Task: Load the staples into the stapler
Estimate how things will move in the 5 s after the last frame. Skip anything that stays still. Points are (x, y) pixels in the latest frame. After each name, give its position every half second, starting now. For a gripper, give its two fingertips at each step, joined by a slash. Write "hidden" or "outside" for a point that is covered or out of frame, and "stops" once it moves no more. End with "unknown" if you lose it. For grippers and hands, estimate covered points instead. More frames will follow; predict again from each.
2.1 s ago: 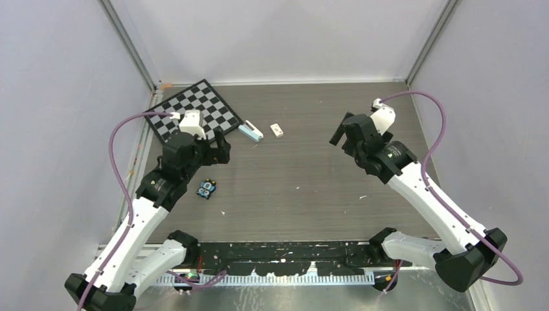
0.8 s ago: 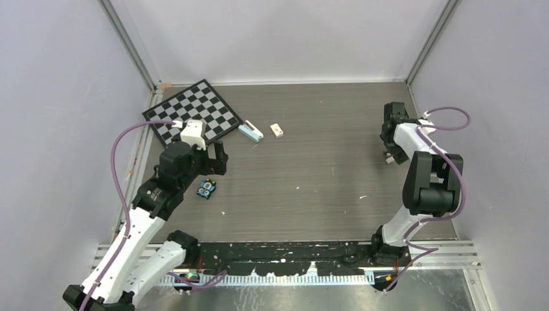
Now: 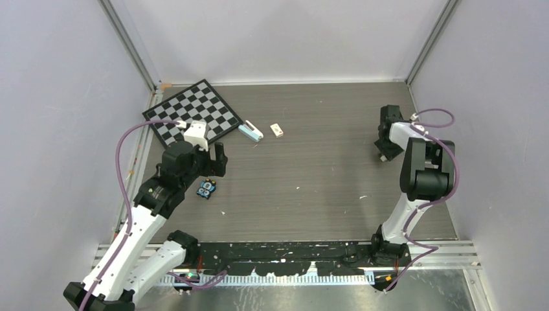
small beige stapler: (385, 155) (320, 147) (276, 154) (270, 155) (270, 155) hidden hidden (277, 159) (274, 156) (274, 146) (274, 144)
robot's left gripper: (202, 154)/(226, 157) (219, 156)/(239, 153) (252, 150)/(264, 143) (262, 150)/(272, 142) (265, 154)/(274, 148) (269, 153)/(273, 150) (272, 154)/(274, 156) (278, 154)/(278, 157) (276, 152)/(277, 157) stops
robot's right gripper: (383, 151)/(389, 159) (314, 142)/(322, 144) (272, 157)/(279, 155) (267, 161)/(274, 158) (267, 158)/(275, 155) (264, 163)/(279, 155) (284, 157)/(289, 154) (280, 165)/(283, 162) (278, 164)/(280, 163) (275, 150)/(276, 150) (276, 154)/(277, 154)

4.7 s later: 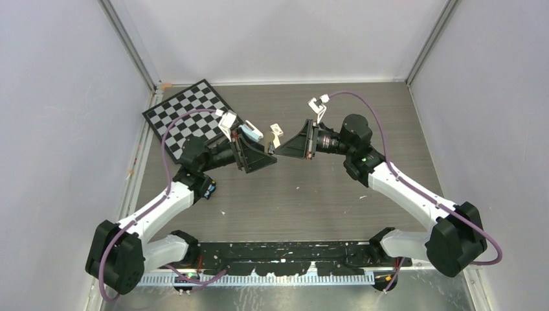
small beige stapler: (274, 144) (274, 144) (271, 143) (269, 143) (267, 146) (267, 147) (269, 151) (269, 151) (269, 149) (297, 133) (337, 144)
robot's left gripper: (273, 151)/(276, 158) (273, 153)/(274, 154) (269, 151)/(270, 153) (267, 153)/(269, 155) (266, 156)/(267, 158) (267, 161)/(269, 163) (267, 171)/(269, 173) (267, 169)/(269, 171) (267, 168)/(269, 170) (262, 166)/(270, 172) (234, 166)/(253, 175)
robot's right gripper: (275, 151)/(276, 151) (276, 154)/(277, 153) (272, 158)/(274, 157) (274, 156)/(275, 155) (277, 153)/(278, 152) (280, 146)/(281, 145) (278, 144)/(280, 143) (272, 149)/(276, 147) (261, 156)/(264, 155) (279, 139)/(283, 139) (335, 142)/(343, 144)

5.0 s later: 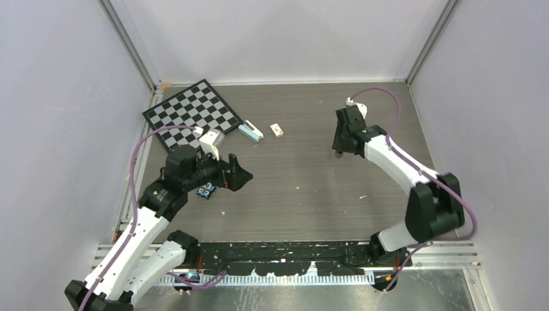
small beige stapler: (341, 146) (344, 151) (347, 156) (347, 156) (347, 156) hidden hidden hidden (347, 156) (347, 156) hidden
light blue stapler: (250, 131) (250, 131) (250, 131) (250, 131) (250, 131) (250, 131) (250, 132) (253, 134) (260, 135) (268, 125) (265, 124)
robot's left gripper: (232, 166)/(252, 175) (223, 164)/(245, 172) (223, 164)/(245, 172) (214, 166)/(238, 171) (202, 163)/(228, 167) (201, 164)/(227, 167) (196, 161)/(222, 164) (198, 162)/(224, 165) (213, 162)/(238, 163) (225, 145)/(239, 143) (235, 132)/(240, 126)
robot's right gripper: (337, 146)/(345, 147) (345, 160)/(352, 161) (340, 161)/(355, 163) (334, 149)/(350, 152) (283, 137)/(297, 134) (261, 139)/(275, 132) (250, 141)/(261, 132) (255, 144)/(263, 139) (262, 144)/(270, 141) (271, 137)/(277, 138) (271, 132)/(271, 135)

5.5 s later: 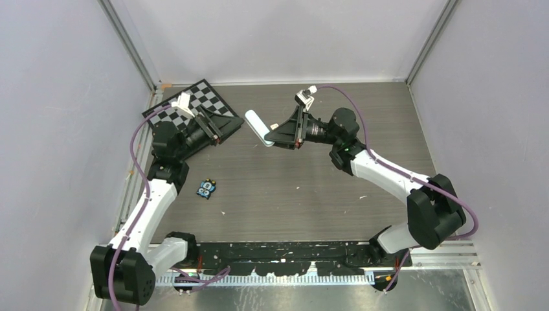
light blue stapler: (258, 128) (257, 130) (257, 131) (253, 137) (245, 148) (243, 153) (242, 157) (240, 155) (241, 152) (243, 150) (248, 152)
robot's left gripper: (239, 125)/(242, 119) (246, 125)/(247, 121) (251, 129)/(251, 125) (246, 130)/(247, 130) (235, 141)/(236, 141) (233, 146)/(234, 146) (229, 148)/(230, 148) (226, 147)/(227, 146) (228, 143)/(228, 142) (224, 136)/(225, 136) (230, 142)/(231, 141)
robot's right gripper: (265, 138)/(265, 141) (263, 140)/(263, 143) (261, 142)/(261, 145) (266, 139)/(275, 143) (252, 139)/(267, 136) (235, 144)/(250, 139) (235, 145)/(243, 142) (250, 146)/(257, 143) (265, 162)/(272, 158) (271, 172)/(285, 165) (255, 146)/(270, 140)

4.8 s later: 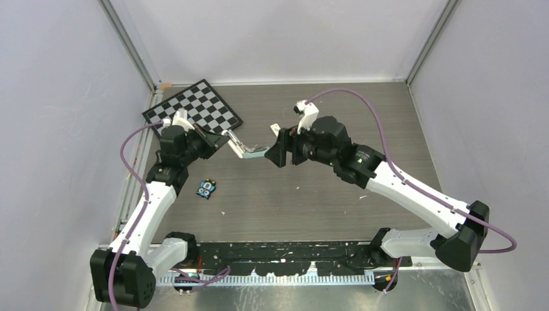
light blue stapler: (244, 149) (252, 156) (264, 154) (283, 151) (301, 160) (312, 170) (316, 172) stops
robot's left gripper: (226, 138)/(227, 138) (235, 144)/(236, 143) (238, 145)/(238, 145) (235, 147)/(241, 142) (227, 162)/(244, 154) (216, 164)/(237, 159) (213, 165)/(236, 160) (202, 166)/(227, 160) (197, 164)/(223, 160) stops
robot's right gripper: (266, 154)/(284, 147) (244, 152)/(257, 146) (246, 152)/(251, 150) (265, 148)/(269, 146) (297, 161)/(300, 157) (310, 174)/(311, 169) (310, 179)/(309, 170) (291, 164)/(296, 149) (276, 136)/(292, 130) (271, 134)/(287, 129) (273, 133)/(285, 130)

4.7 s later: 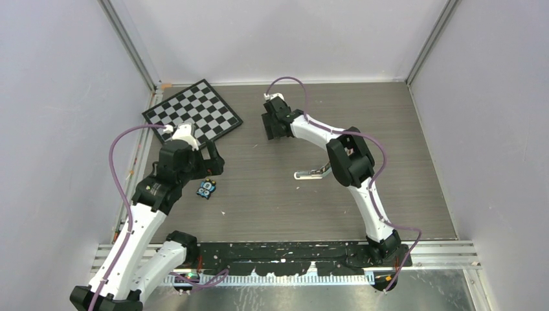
small white staple box: hidden hidden hidden (269, 162) (261, 166) (257, 168) (255, 173) (254, 185) stops
robot's left gripper: (197, 164)/(223, 160) (198, 164)/(223, 161) (199, 165)/(224, 162) (211, 170)/(232, 163) (233, 180)/(246, 167) (245, 170)/(253, 158) (250, 166)/(254, 159) (238, 180)/(245, 170) (232, 165)/(244, 167) (250, 173)/(251, 196) (255, 177)/(251, 196)
robot's right gripper: (272, 135)/(287, 130) (273, 133)/(284, 129) (274, 136)/(281, 133) (275, 161)/(281, 156) (264, 175)/(270, 169) (258, 174)/(264, 168) (256, 175)/(262, 169) (262, 193)/(266, 184) (276, 178)/(286, 171) (298, 153)/(320, 154) (309, 151)/(332, 153)

